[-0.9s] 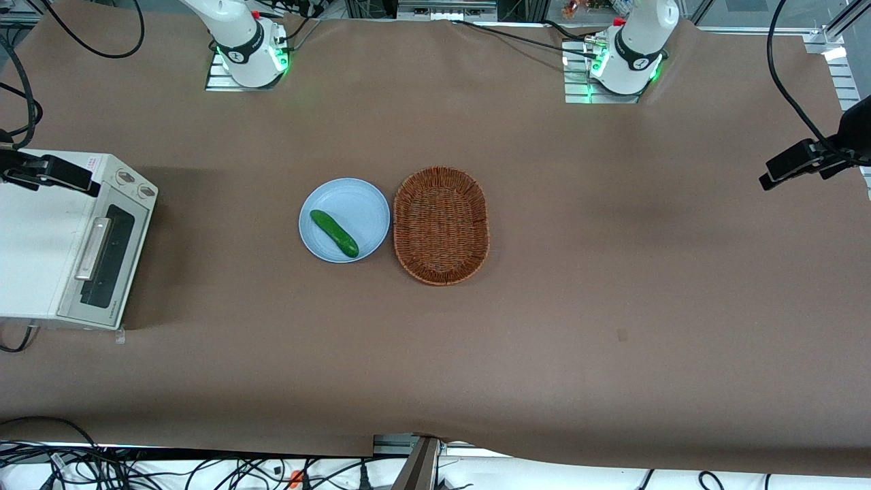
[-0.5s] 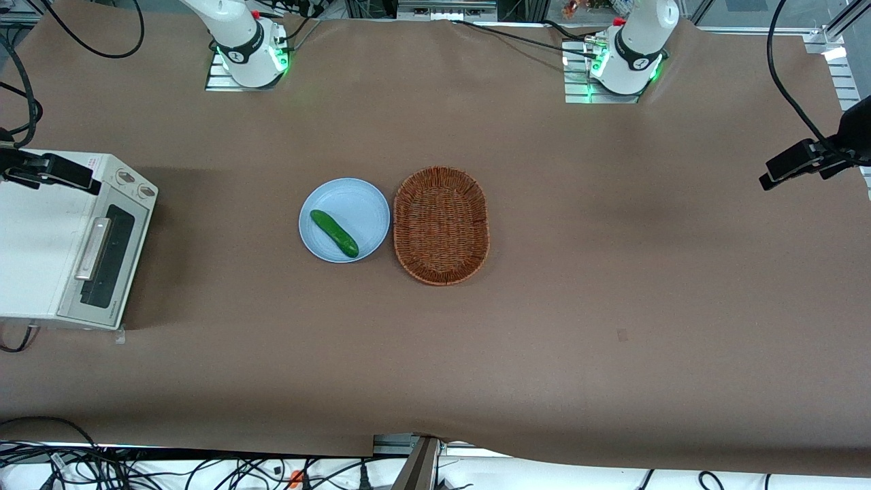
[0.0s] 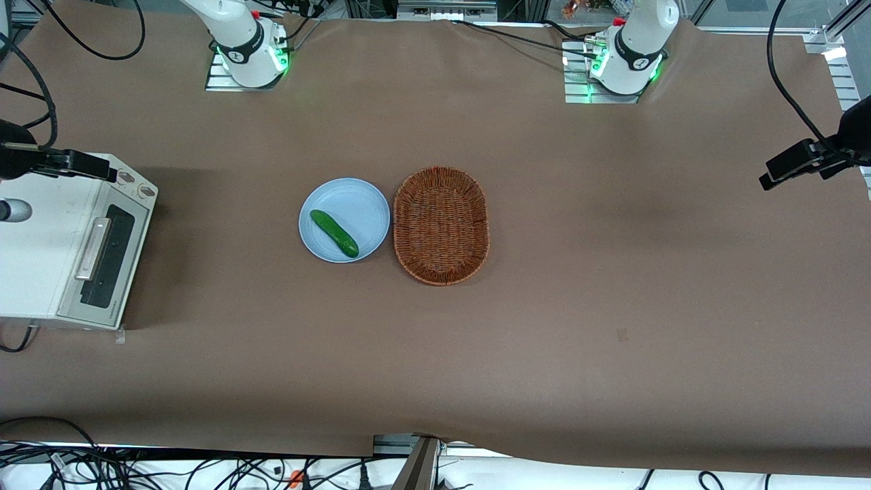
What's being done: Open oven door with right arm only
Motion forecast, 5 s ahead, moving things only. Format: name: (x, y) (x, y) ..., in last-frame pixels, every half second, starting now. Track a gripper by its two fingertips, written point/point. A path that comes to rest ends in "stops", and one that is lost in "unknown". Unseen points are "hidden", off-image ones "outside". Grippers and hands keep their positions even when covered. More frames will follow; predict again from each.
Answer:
gripper: (62, 172)/(114, 176) (91, 182)/(139, 186) (116, 207)/(157, 210) (126, 221)/(137, 220) (119, 243)/(119, 243) (102, 248)/(102, 247) (94, 247)/(95, 247) (84, 247)/(85, 247) (86, 248)/(87, 248) (95, 250)/(95, 249) (109, 253)/(109, 252)

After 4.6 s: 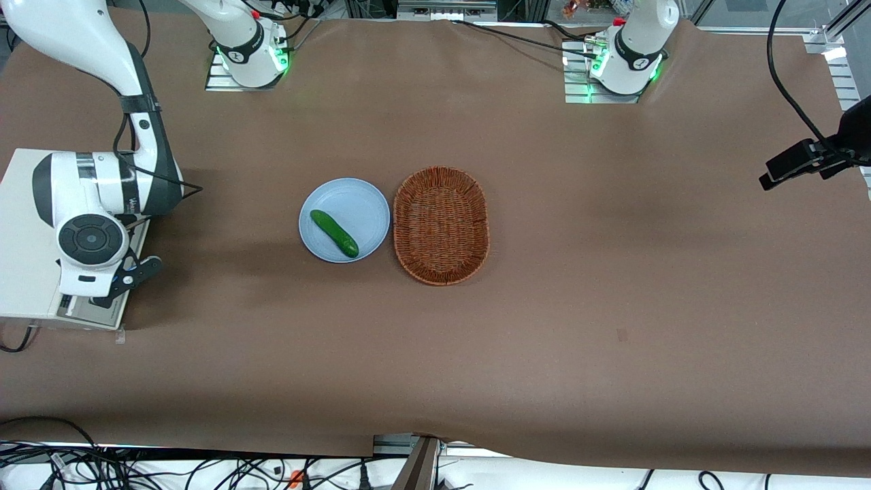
toaster oven door: (110, 257) (123, 259) (135, 260) (160, 265) (166, 270) stops
gripper: (98, 250)/(99, 250) (115, 254)/(116, 254) (155, 262)/(155, 262) (191, 273)/(192, 273) (204, 277)/(204, 277) (209, 255)/(209, 255) (197, 258)/(204, 257) (161, 268)/(196, 263) (118, 253)/(162, 246) (54, 223)/(105, 217) (16, 198)/(68, 196)

